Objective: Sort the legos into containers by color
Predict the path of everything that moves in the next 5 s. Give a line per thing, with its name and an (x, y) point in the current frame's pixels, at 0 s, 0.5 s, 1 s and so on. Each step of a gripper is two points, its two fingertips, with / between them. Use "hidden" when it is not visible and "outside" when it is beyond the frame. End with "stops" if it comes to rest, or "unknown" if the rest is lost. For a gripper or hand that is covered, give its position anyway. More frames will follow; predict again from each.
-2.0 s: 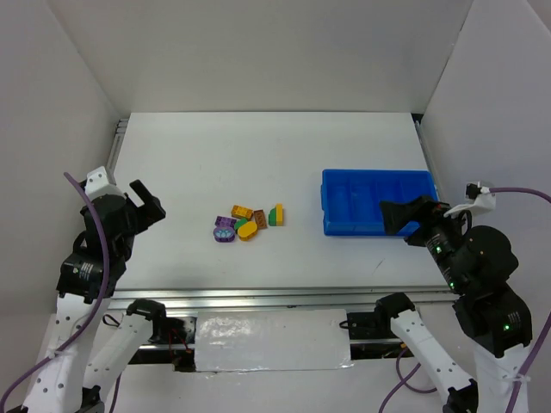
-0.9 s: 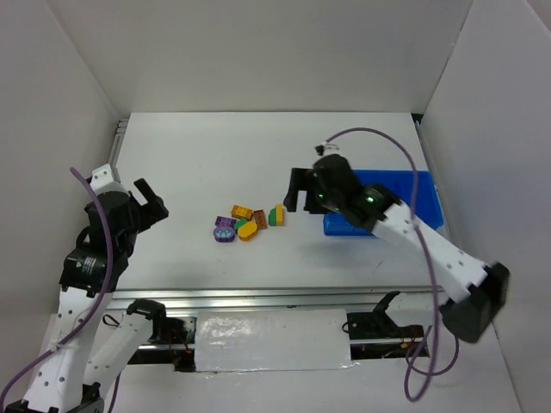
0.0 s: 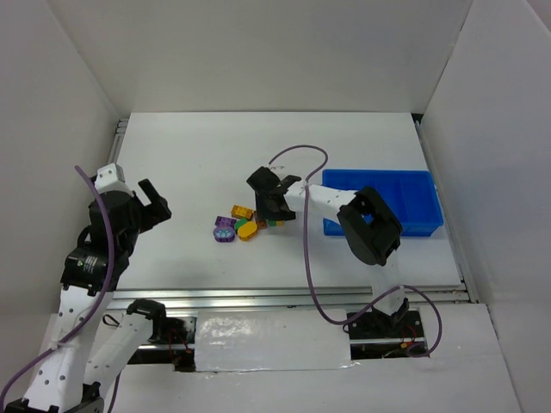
yellow rectangular lego brick: (279, 214) (279, 214) (264, 215) (273, 208) (276, 218) (276, 216) (274, 222) (268, 242) (266, 251) (269, 254) (271, 253)
green curved lego brick: (273, 217) hidden (261, 221) (269, 215) (269, 226) hidden (269, 230) (261, 248) (260, 257) stops
robot's left gripper: (134, 213)/(165, 199) (135, 213)/(166, 199) (167, 209)/(195, 201) (251, 220)/(266, 220) (265, 220)/(278, 220) (275, 222)/(281, 222) (272, 220)/(279, 224) (268, 243)/(267, 256) (269, 250)/(266, 263) stops
robot's right gripper: (266, 219)/(286, 218) (272, 221)/(285, 220) (269, 230)/(283, 226) (265, 224)/(278, 217) (267, 234)/(281, 225) (267, 231)/(281, 223) (272, 241)/(294, 221) (271, 255)/(282, 226) (253, 259)/(260, 238) (258, 256)/(263, 236) (262, 249)/(265, 238)

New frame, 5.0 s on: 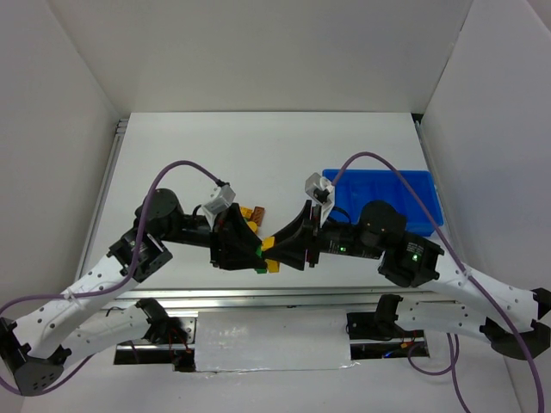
yellow rectangular lego brick: (270, 254) (294, 228) (334, 199) (341, 200) (336, 194) stops
green curved lego brick: (261, 259) (258, 253) (244, 229) (227, 232) (230, 232) (248, 228) (260, 231) (260, 233) (260, 232) (259, 230) (268, 220)
robot's left gripper: (269, 252)/(266, 265) (268, 249)/(267, 261) (239, 213)/(248, 221) (221, 221)/(232, 227) (224, 221)/(235, 227) (252, 219)/(258, 227) (266, 224)/(268, 234) (267, 228)/(268, 237) (267, 227)/(267, 238) (266, 225)/(267, 236) (264, 221)/(268, 242)
robot's right gripper: (262, 249)/(265, 238) (286, 215)/(294, 208) (338, 189)/(349, 191) (339, 191)/(350, 193) (332, 187)/(353, 192) (286, 223)/(295, 211) (267, 258)/(264, 237) (258, 247)/(257, 235) (256, 247)/(254, 231) (255, 243)/(255, 234) (254, 237)/(254, 227)

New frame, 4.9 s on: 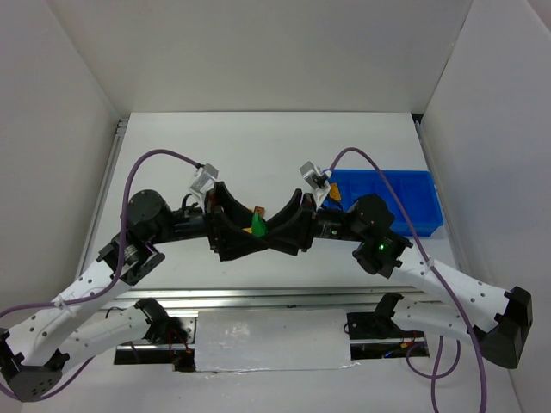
green curved lego brick: (259, 227) (304, 188) hidden hidden (368, 206) hidden hidden hidden hidden hidden hidden
robot's left gripper: (265, 222)/(267, 244) (237, 200)/(257, 212) (202, 205)/(230, 208) (194, 214)/(225, 217) (196, 215)/(226, 217) (211, 222)/(241, 223) (228, 222)/(257, 225) (236, 222)/(262, 228) (239, 221)/(265, 226) (229, 223)/(256, 229) (235, 228)/(261, 234)
robot's right gripper: (255, 239)/(254, 229) (273, 212)/(279, 205) (349, 186)/(359, 189) (365, 192)/(375, 197) (350, 188)/(374, 199) (314, 186)/(340, 189) (315, 200)/(341, 198) (317, 206)/(342, 202) stops

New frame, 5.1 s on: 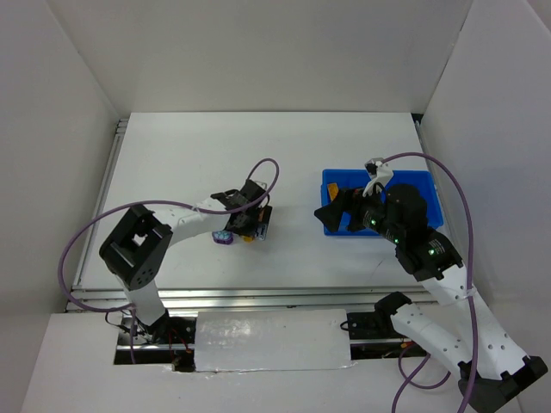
yellow oval lego brick: (248, 232) (251, 233) hidden (254, 231) hidden (269, 229) (275, 237) (273, 238) (268, 236) (270, 236) (280, 244)
robot's left gripper: (236, 230)/(261, 236) (241, 235)/(260, 240) (241, 234)/(262, 240) (241, 232)/(263, 238) (244, 232)/(263, 238) (253, 230)/(270, 241) (263, 229)/(278, 247) (262, 228)/(279, 247) (258, 227)/(275, 246) (256, 231)/(277, 258) (243, 221)/(263, 245)
robot's right gripper: (315, 210)/(340, 205) (315, 210)/(339, 205) (315, 210)/(339, 205) (314, 211)/(339, 206) (313, 212)/(337, 206) (314, 203)/(337, 205) (276, 224)/(295, 225) (269, 229)/(284, 229) (265, 235)/(273, 235) (268, 234)/(274, 231) (281, 240)/(286, 232)

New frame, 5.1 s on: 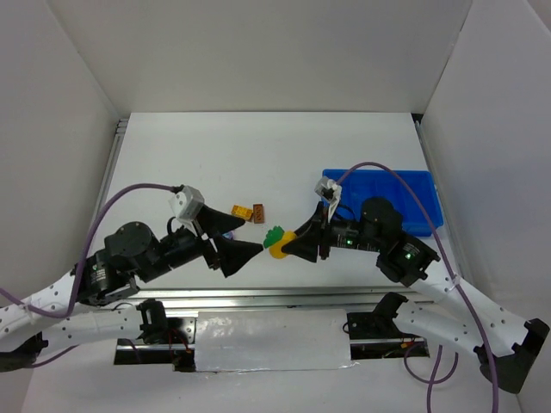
yellow oval lego brick: (282, 245) (290, 256) (290, 257) (293, 254) (312, 219) (337, 179) (342, 177) (339, 185) (340, 198) stops
green leaf-shaped lego brick: (274, 237) (280, 252) (280, 253) (273, 244) (254, 221) (232, 199) (227, 189) (232, 187) (235, 189) (253, 198) (255, 203)
robot's left gripper: (247, 221)/(265, 246) (274, 233)/(285, 254) (280, 246)/(283, 257) (279, 243)/(282, 255) (258, 217)/(264, 226) (221, 192)/(234, 196) (223, 181)/(236, 185) (224, 181)/(237, 184) (227, 183)/(239, 187) (255, 192)/(260, 198) (255, 198)/(258, 204)
robot's right gripper: (281, 246)/(285, 237) (290, 259)/(289, 248) (289, 258)/(289, 248) (291, 258)/(290, 247) (296, 227)/(301, 219) (346, 169)/(358, 172) (343, 168)/(353, 171) (334, 174)/(351, 180) (323, 173)/(348, 180) (266, 221)/(272, 204) (258, 220)/(258, 203)

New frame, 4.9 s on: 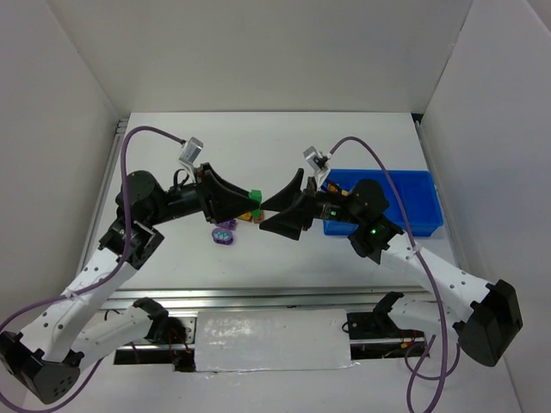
green leaf-shaped lego brick: (255, 203) (253, 204) (254, 205) (254, 205) (254, 206) (253, 205) (252, 204) (252, 204) (251, 204) (257, 201) (352, 173)
robot's left gripper: (256, 197)/(258, 203) (254, 199)/(257, 205) (255, 200)/(258, 206) (254, 200)/(257, 206) (254, 201)/(257, 207) (253, 199)/(256, 205) (253, 198)/(256, 205) (253, 199)/(256, 205) (252, 200)/(255, 206) (243, 192)/(254, 204) (190, 181)/(218, 179)
robot's right gripper: (260, 223)/(260, 205) (253, 211)/(253, 204) (249, 215)/(247, 205) (249, 216)/(247, 206) (249, 218)/(247, 207) (250, 224)/(246, 208) (249, 222)/(246, 209) (248, 218)/(246, 207) (247, 217)/(246, 209) (246, 216)/(246, 208) (343, 177)/(353, 182)

